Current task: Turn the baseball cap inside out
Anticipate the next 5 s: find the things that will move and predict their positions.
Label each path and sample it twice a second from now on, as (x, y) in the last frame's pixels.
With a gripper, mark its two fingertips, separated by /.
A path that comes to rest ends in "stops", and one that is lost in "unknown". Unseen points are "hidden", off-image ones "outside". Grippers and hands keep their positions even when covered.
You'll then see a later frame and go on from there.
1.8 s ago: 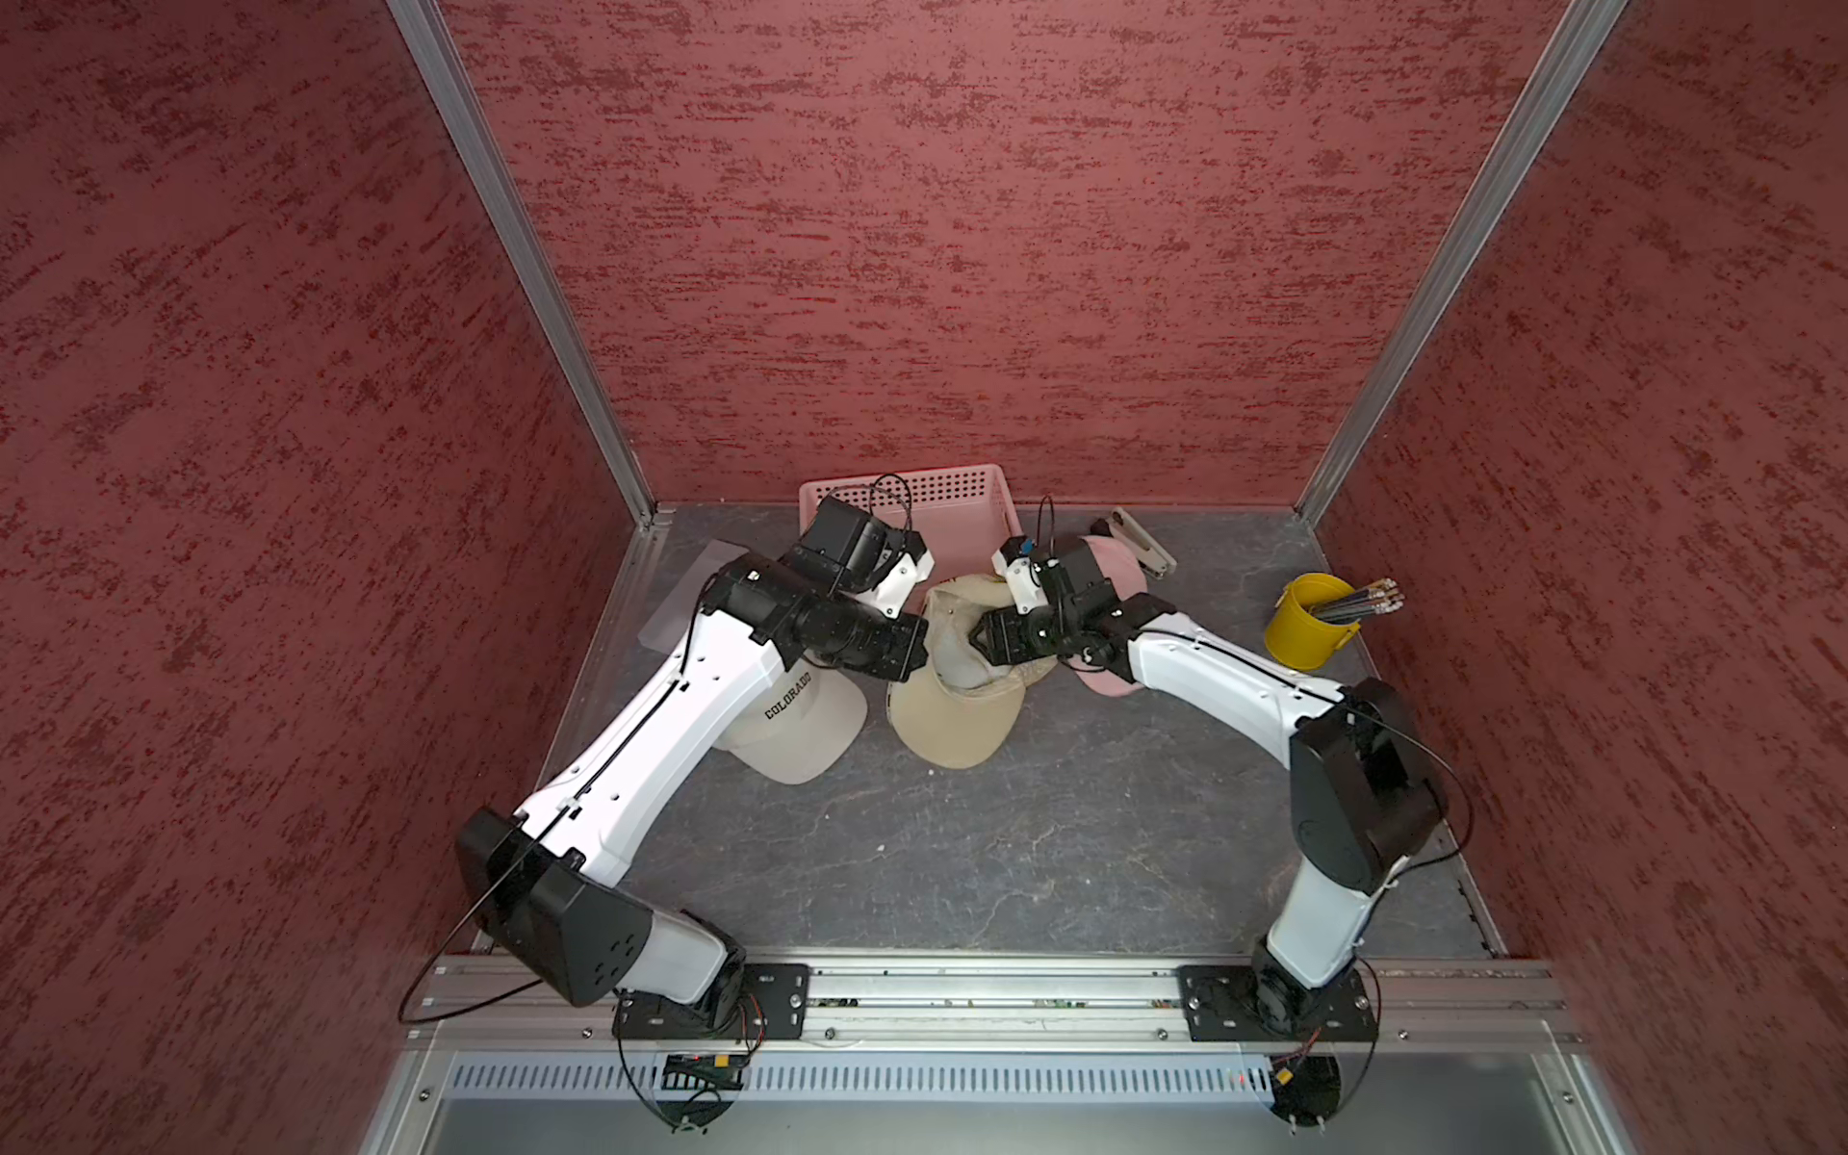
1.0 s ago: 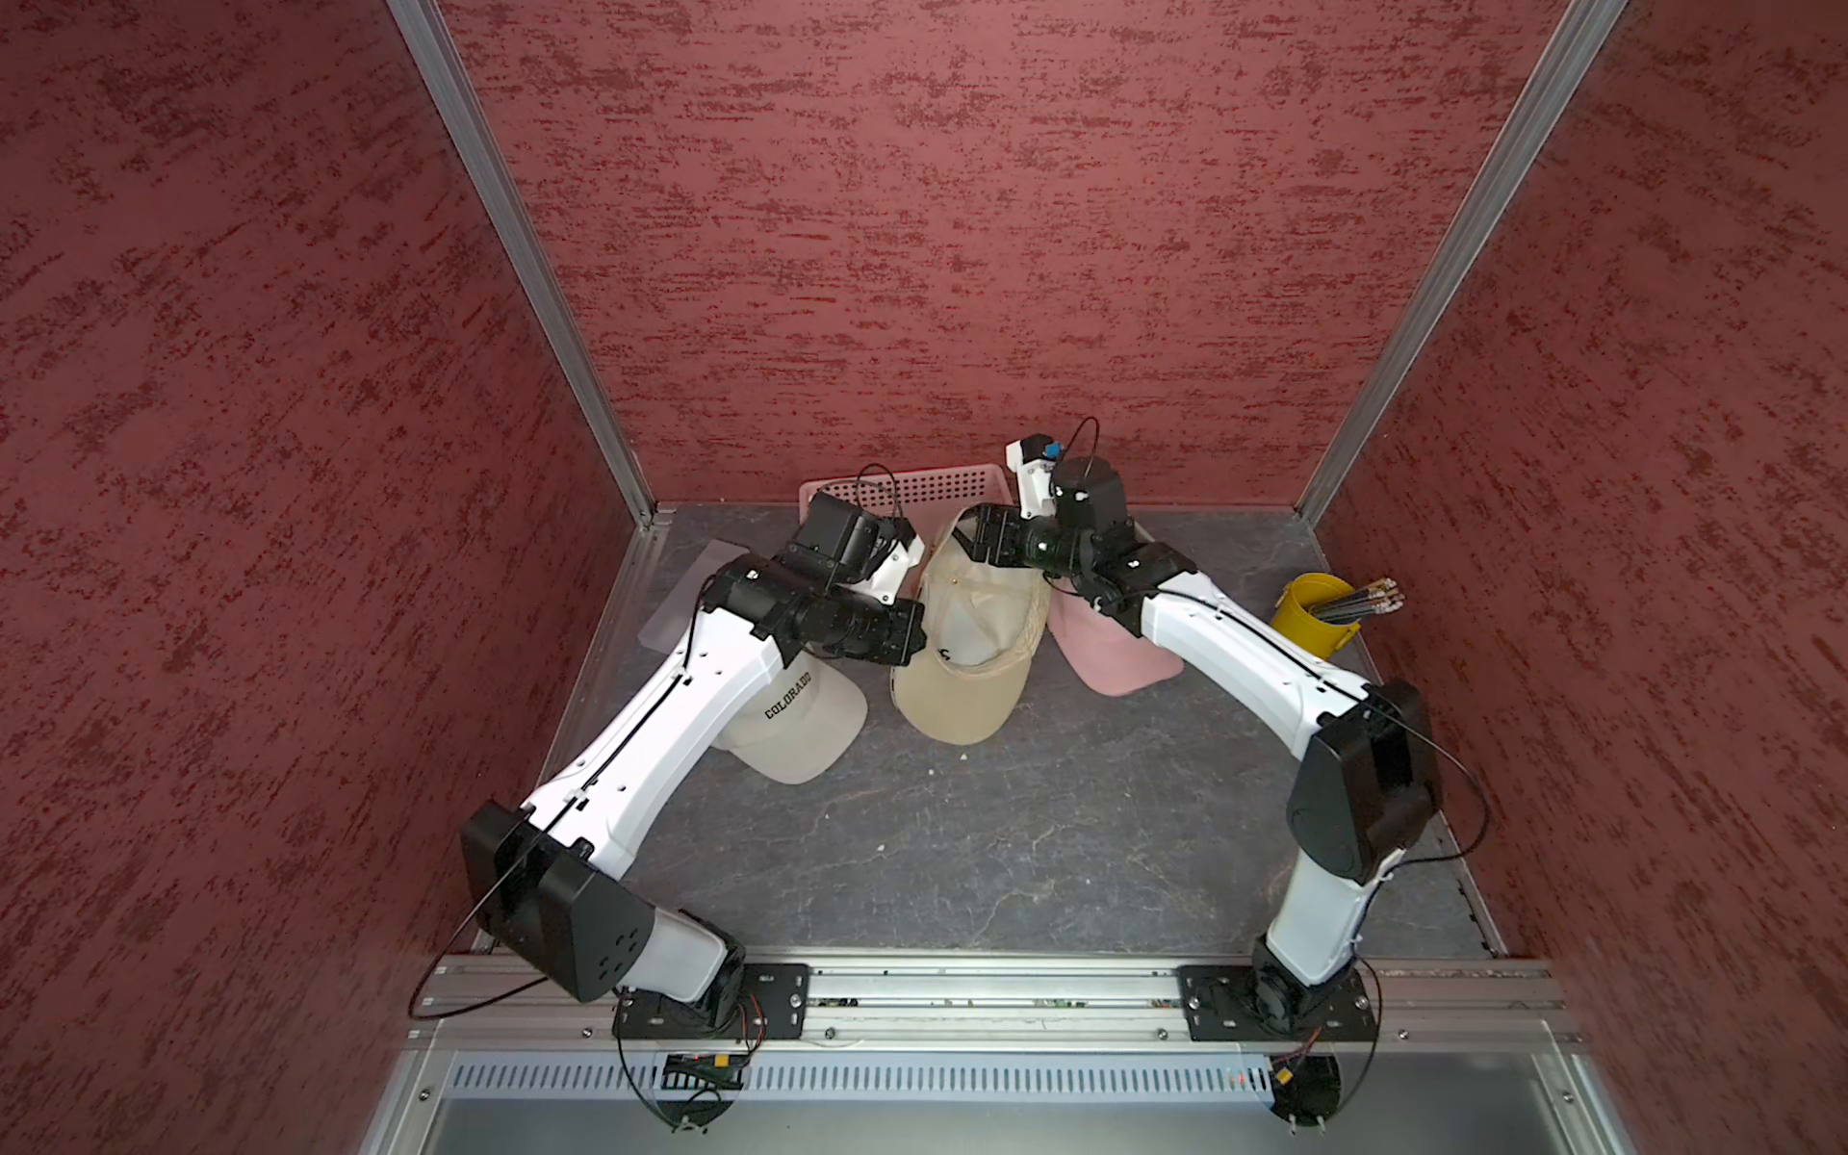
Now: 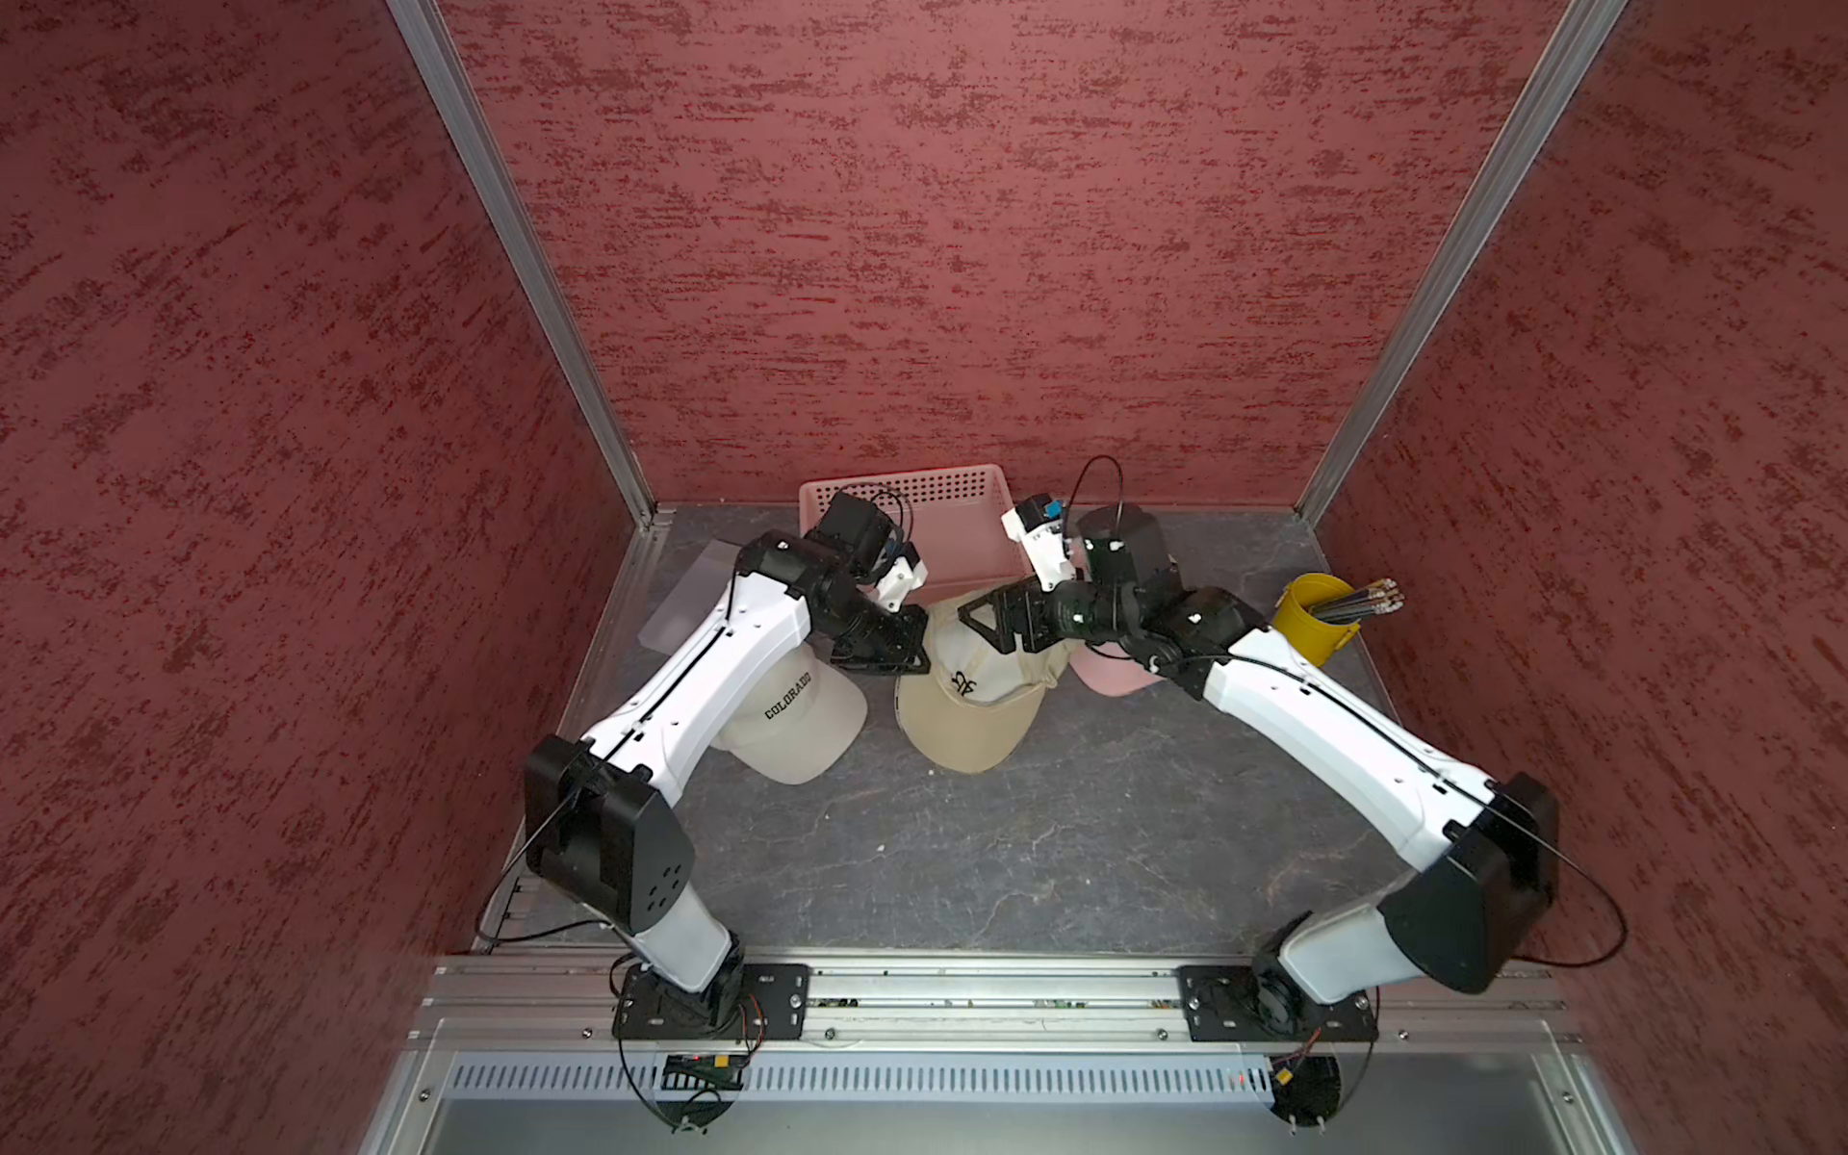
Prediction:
tan baseball cap with black logo: (976, 679) (965, 670) (954, 660) (930, 639) (933, 611) (940, 630) (958, 652) (994, 645) (973, 653) (946, 699) (947, 690)
robot's left gripper: (922, 670)/(926, 670) (918, 662)/(922, 662) (906, 653)/(910, 653) (885, 629)/(889, 630) (896, 596)/(900, 596) (894, 612)/(898, 612) (925, 654)/(929, 652) (935, 654)/(938, 652) (924, 648)/(927, 647) (891, 654)/(947, 626) (799, 601)/(870, 585)
robot's right gripper: (962, 612)/(1005, 595) (931, 650)/(968, 633) (928, 658)/(933, 642) (960, 614)/(953, 622) (944, 645)/(951, 654) (954, 642)/(984, 626) (923, 725)/(961, 670) (922, 723)/(953, 674) (934, 693)/(941, 683) (961, 693)/(964, 689) (997, 631)/(1000, 631)

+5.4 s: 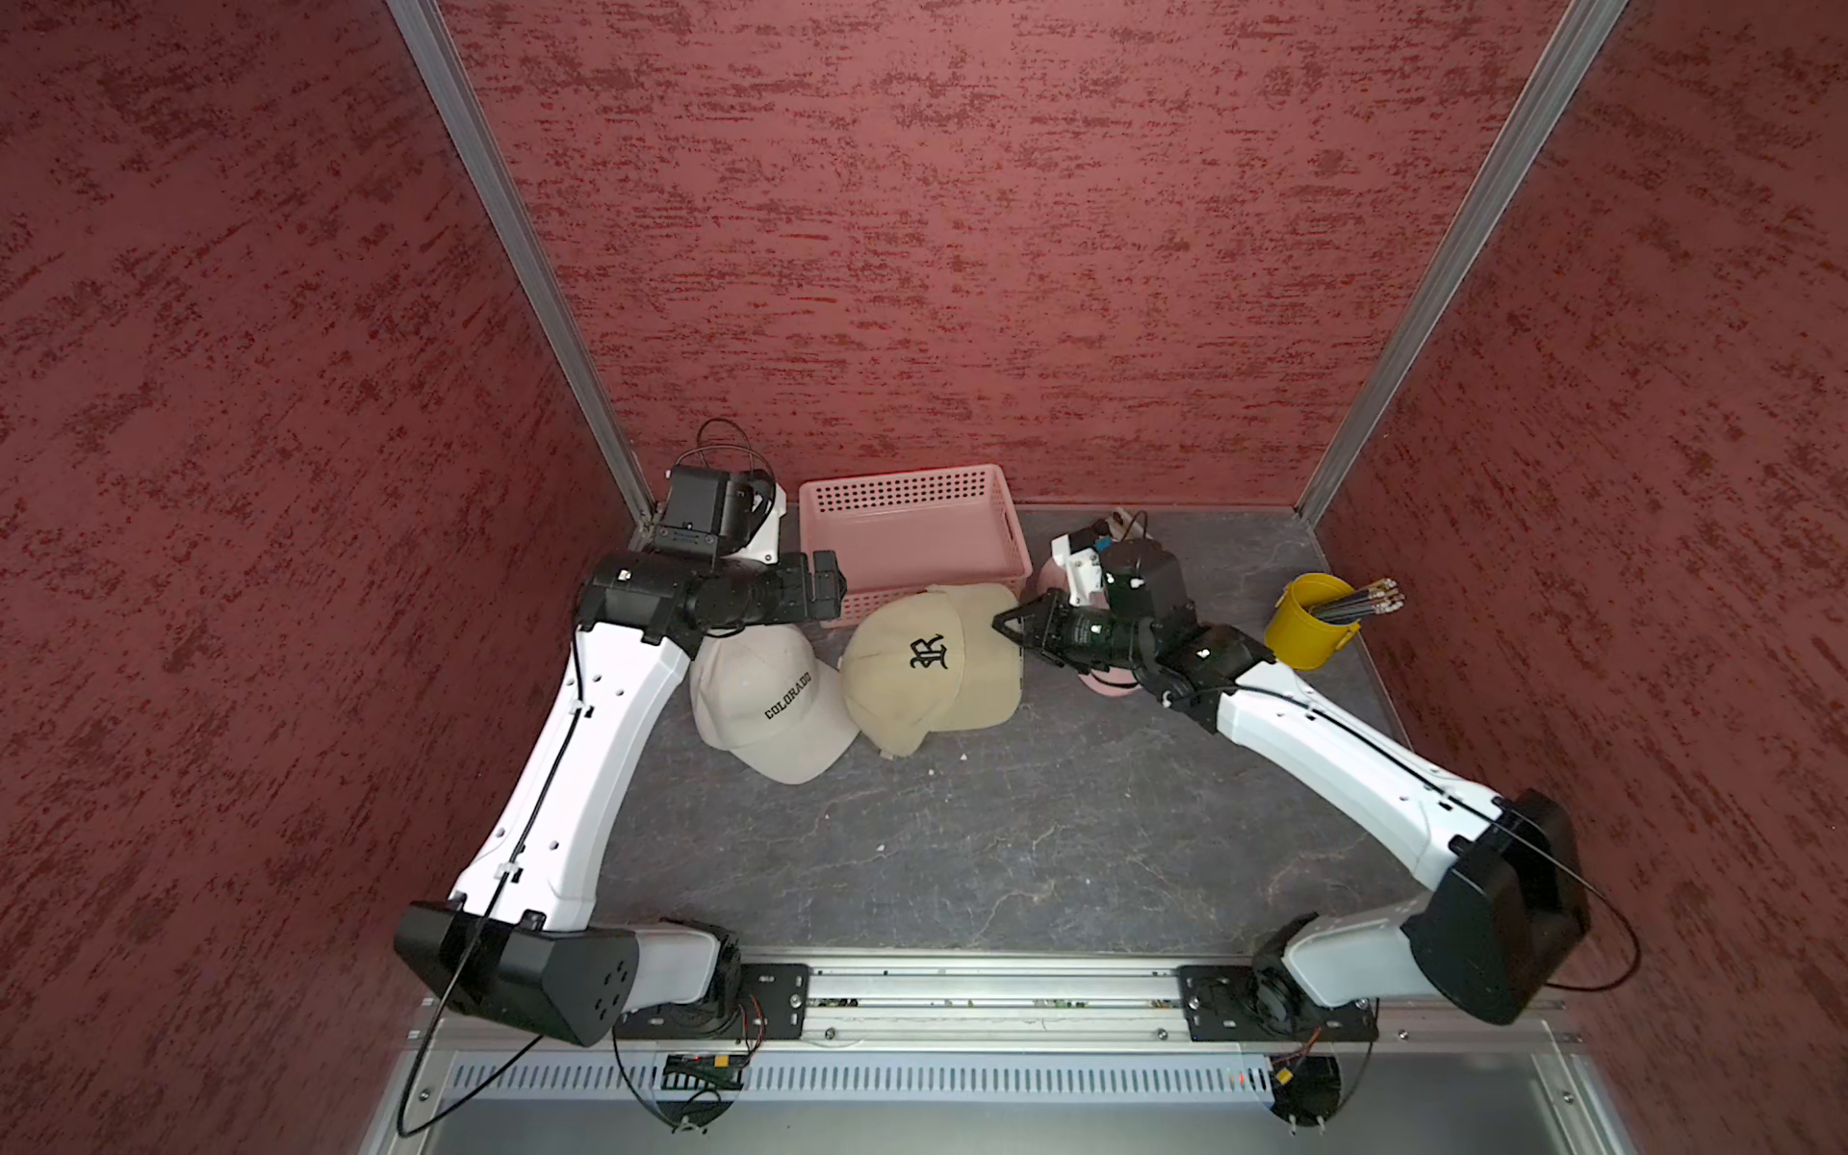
tan baseball cap with black logo: (930, 667) (909, 642) (932, 641) (943, 651) (963, 671) (977, 687) stops
robot's left gripper: (765, 593)/(842, 586) (766, 594)/(843, 590) (766, 595)/(844, 591) (766, 597)/(843, 593) (766, 599)/(843, 596) (763, 597)/(841, 596) (737, 581)/(818, 584) (722, 635)/(799, 629) (712, 674)/(787, 667) (695, 652)/(770, 643) (713, 647)/(786, 645)
robot's right gripper: (996, 622)/(998, 623) (976, 606)/(978, 608) (1004, 611)/(1005, 613) (1010, 620)/(1012, 623) (1023, 642)/(1029, 650) (1032, 666)/(1053, 689) (1074, 713)/(1128, 742) (1137, 622)/(1209, 637) (1157, 619)/(1232, 627) (1196, 623)/(1271, 633) (1178, 646)/(1250, 651)

